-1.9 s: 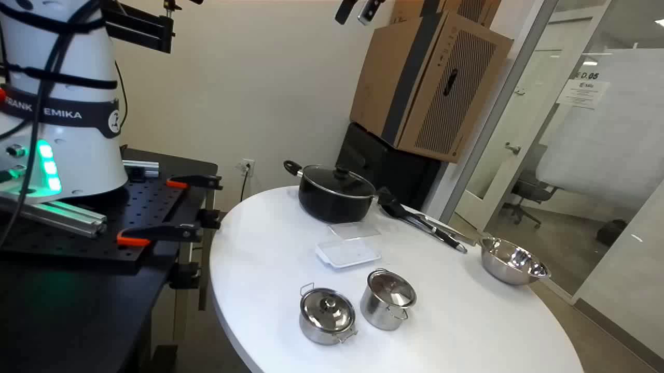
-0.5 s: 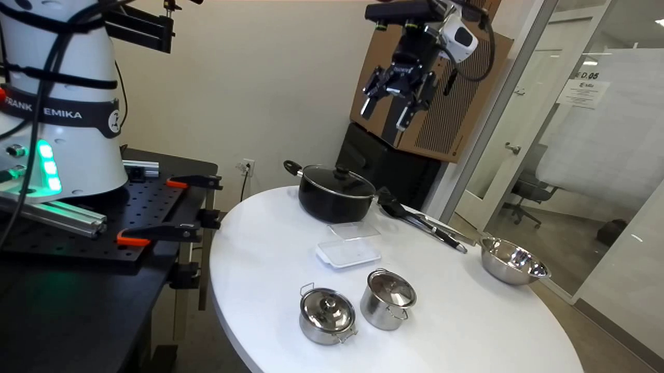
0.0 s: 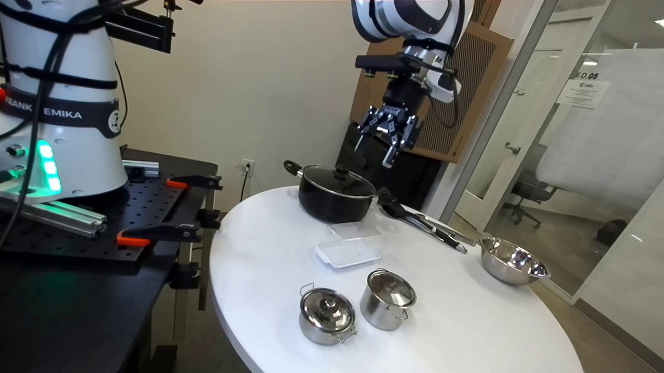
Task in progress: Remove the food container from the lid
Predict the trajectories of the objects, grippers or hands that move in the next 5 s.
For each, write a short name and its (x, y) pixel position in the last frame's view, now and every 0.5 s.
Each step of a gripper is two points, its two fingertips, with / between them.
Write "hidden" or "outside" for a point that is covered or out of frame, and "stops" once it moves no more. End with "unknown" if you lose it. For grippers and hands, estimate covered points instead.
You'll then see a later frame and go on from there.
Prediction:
gripper: (386, 166)/(360, 155) (377, 175)/(353, 162) (365, 189)/(342, 175) (358, 223)/(333, 207) (357, 230)/(332, 214) (360, 234)/(335, 218) (362, 239)/(337, 223) (363, 241)/(338, 225) (360, 243)/(336, 227) stops

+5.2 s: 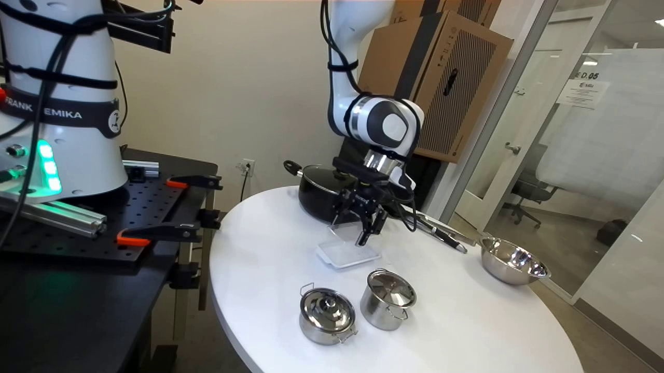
clear plastic food container: (351, 242) (353, 236) (350, 234) (336, 235) (327, 234) (343, 237) (365, 242) (368, 240) (367, 237) (356, 229) (356, 227)
white plastic lid: (349, 254) (351, 247) (348, 245) (333, 245) (324, 242) (340, 247) (363, 253) (366, 251) (366, 248) (356, 239) (353, 237)
gripper: (357, 246)/(335, 231) (361, 239)/(338, 224) (360, 236)/(337, 221) (351, 239)/(328, 223) (336, 237)/(311, 216) (354, 241)/(330, 223) (372, 245)/(352, 230) (373, 243)/(356, 231) (365, 239)/(350, 227) (352, 230)/(342, 217) (348, 227)/(346, 212)

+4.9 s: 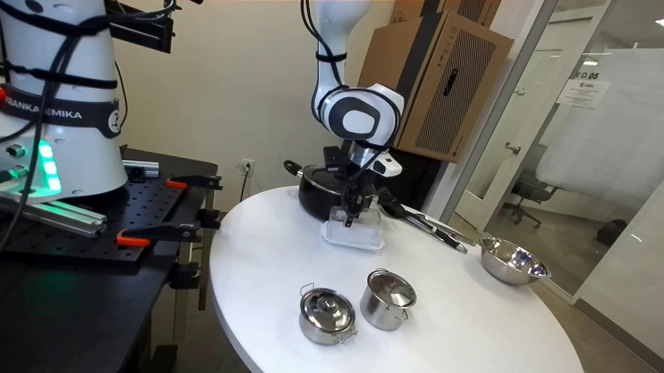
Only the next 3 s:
clear plastic food container: (354, 226) (362, 229) (367, 223) (343, 208) (322, 218) (301, 229) (283, 238)
gripper: (346, 226)/(343, 211) (352, 228)/(356, 212) (356, 224)/(362, 209) (334, 209)/(337, 194) (298, 207)/(294, 191) (279, 229)/(268, 215) (281, 236)/(268, 222)

